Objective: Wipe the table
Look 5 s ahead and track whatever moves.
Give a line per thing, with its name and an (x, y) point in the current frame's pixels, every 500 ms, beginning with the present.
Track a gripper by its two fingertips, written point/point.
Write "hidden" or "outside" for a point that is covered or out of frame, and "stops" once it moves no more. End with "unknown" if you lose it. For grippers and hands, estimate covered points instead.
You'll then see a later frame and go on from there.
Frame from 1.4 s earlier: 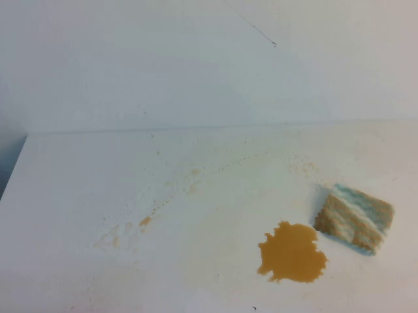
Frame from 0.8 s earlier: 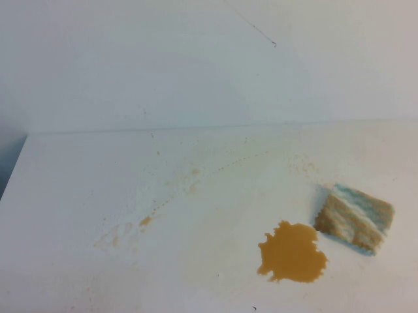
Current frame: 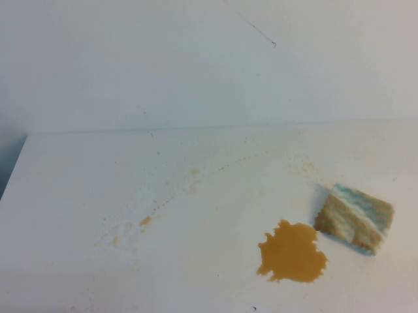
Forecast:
stained teal cloth: (355, 219) (355, 219) (355, 219) (355, 219) (355, 219) (356, 216) (341, 215) (299, 233) (286, 255) (323, 265) (360, 274)
black robot gripper: outside outside outside (404, 222)/(417, 208) (368, 228)/(392, 213) (346, 228)/(365, 217) (333, 225)/(340, 218) (294, 240)/(300, 234) (283, 264)/(288, 258) (320, 275)/(325, 268) (357, 285)/(362, 278)

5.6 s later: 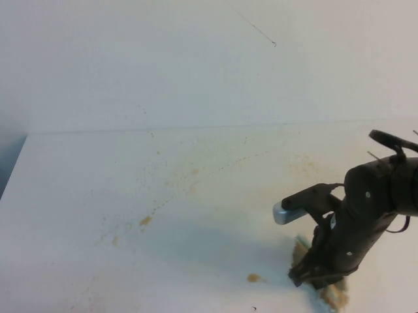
stained teal cloth: (319, 275) (250, 277) (273, 256) (332, 222) (339, 221) (347, 220) stops
black robot gripper: (316, 288)/(322, 282) (247, 290)/(253, 283) (271, 265)/(277, 259) (331, 230)/(337, 224) (332, 201)/(347, 193) (334, 173)/(358, 162) outside outside outside outside outside

